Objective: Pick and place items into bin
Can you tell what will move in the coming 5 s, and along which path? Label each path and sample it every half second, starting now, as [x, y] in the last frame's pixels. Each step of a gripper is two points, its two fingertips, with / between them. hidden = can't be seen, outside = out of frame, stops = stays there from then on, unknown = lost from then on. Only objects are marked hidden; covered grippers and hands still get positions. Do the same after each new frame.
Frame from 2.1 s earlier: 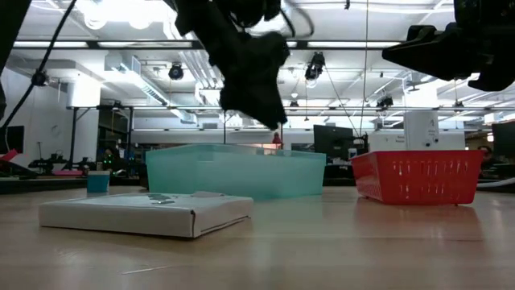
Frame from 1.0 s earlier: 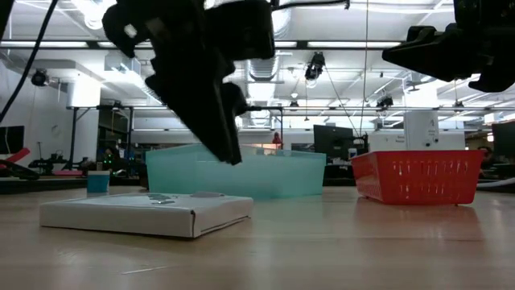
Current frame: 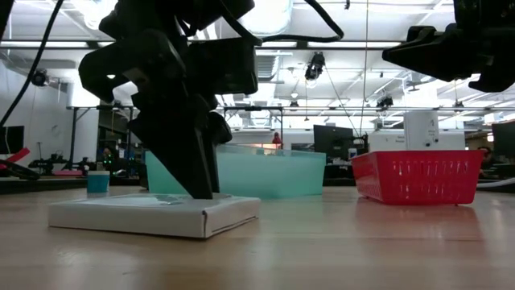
flat white cardboard box: [154, 215] [152, 214] [150, 216] [152, 211] [193, 120] [231, 42] [243, 59] [226, 100] [198, 131] [182, 143] hidden
robot's left gripper: [213, 204]/[206, 204] [205, 215]/[204, 215] [195, 232]/[195, 232] [216, 193]/[216, 193] [240, 144]/[240, 144] [262, 55]/[262, 55] [249, 62]/[249, 62] [227, 105]/[227, 105] [197, 122]/[197, 122] [182, 139]/[182, 139] [178, 149]/[178, 149]

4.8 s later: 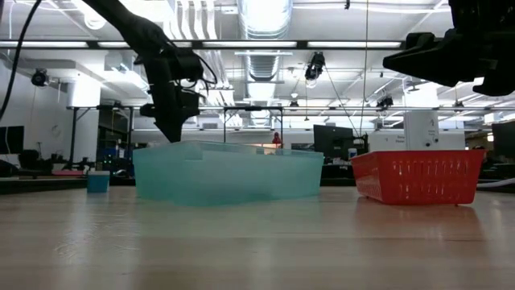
robot's left gripper: [177, 145]/[177, 145] [177, 155]/[178, 156] [175, 155]/[180, 156] [174, 136]/[181, 137] [185, 112]/[189, 110] [194, 122]/[197, 117] [134, 144]/[132, 142] [122, 146]/[112, 151] [108, 157]/[93, 166] [114, 166]/[101, 173] [107, 175]/[95, 181]

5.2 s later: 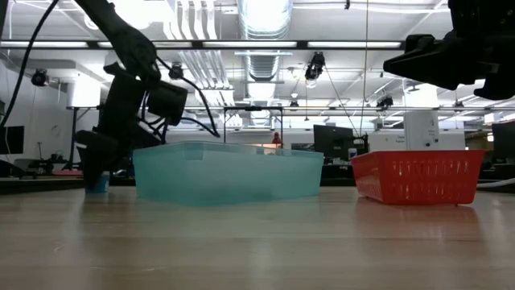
blue plug adapter: [97, 182] [93, 183] [84, 170] [150, 137] [216, 109] [260, 91] [299, 76] [339, 60] [339, 58] [340, 55] [342, 66]
robot's left gripper: [104, 181]/[92, 187] [102, 187]/[94, 190] [91, 182]/[86, 184] [152, 145]/[151, 145] [227, 114]/[225, 110] [286, 76]/[288, 70] [312, 64]/[313, 53] [347, 58]/[348, 46] [350, 54]/[351, 42] [350, 52]/[351, 39] [345, 63]/[348, 33]
robot's right gripper: [386, 69]/[382, 68] [386, 69]/[382, 68] [386, 69]/[382, 68] [386, 69]/[382, 68] [386, 69]/[382, 68] [387, 65]/[379, 62] [382, 61]/[375, 37] [361, 58]/[355, 32] [343, 59]/[340, 35] [343, 59]/[340, 44] [343, 68]/[341, 55]

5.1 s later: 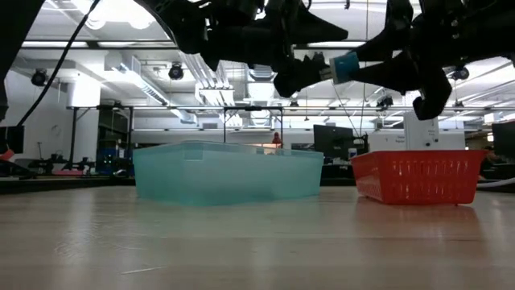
blue plug adapter: [343, 68] [375, 99] [417, 127] [408, 162] [402, 189] stops
robot's left gripper: [342, 68]/[344, 36] [324, 81]/[326, 46] [321, 84]/[323, 50] [308, 91]/[310, 58] [277, 101]/[286, 78] [255, 110]/[262, 102] [239, 126]/[246, 121] [257, 140]/[265, 137] [265, 161]/[270, 162] [269, 166]/[273, 168] [271, 171]/[275, 173]
robot's right gripper: [346, 74]/[343, 62] [378, 78]/[368, 76] [424, 120]/[409, 124] [430, 137]/[408, 140] [357, 58]/[350, 61] [380, 34]/[375, 34] [368, 47]/[367, 44] [361, 56]/[362, 52] [361, 59]/[361, 56] stops

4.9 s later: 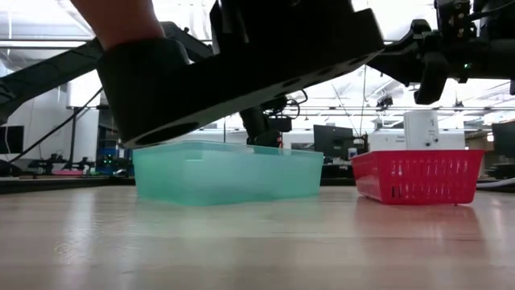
robot's left gripper: [271, 171]/[275, 173] [269, 172]/[276, 172] [257, 163]/[261, 159] [247, 97]/[245, 89] [213, 78]/[213, 75] [203, 125]/[206, 122] [201, 149]/[208, 144] [198, 160]/[203, 159] [197, 179]/[200, 180] [194, 190]/[196, 191] [195, 189]/[195, 190]
robot's right gripper: [361, 60]/[361, 56] [361, 60]/[361, 56] [361, 60]/[361, 56] [360, 57]/[360, 54] [333, 62]/[333, 58] [333, 66]/[332, 64] [335, 73]/[334, 70] [336, 77]/[335, 73] stops

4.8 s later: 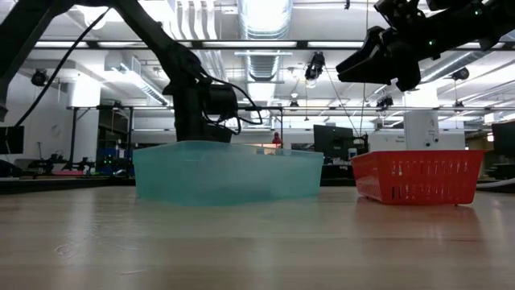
coiled black cable: hidden hidden hidden [226, 128] [239, 145] [246, 162] [249, 179] [252, 192] stops
robot's left gripper: [195, 190]/[196, 190] [199, 178]/[199, 178] [207, 143]/[207, 143] [230, 126]/[230, 126] [249, 133]/[248, 133] [255, 158]/[254, 158] [262, 153]/[254, 158] [230, 105]/[224, 103] [182, 83]/[182, 79] [159, 72]/[158, 72] [151, 64]/[151, 64]
robot's right gripper: [337, 79]/[335, 72] [337, 79]/[335, 72] [337, 77]/[336, 70] [338, 76]/[338, 69] [340, 81]/[339, 74] [341, 84]/[340, 77] [342, 85]/[341, 78] [342, 85]/[341, 79] [341, 82]/[340, 77] [337, 75]/[338, 70] [319, 56]/[321, 53]

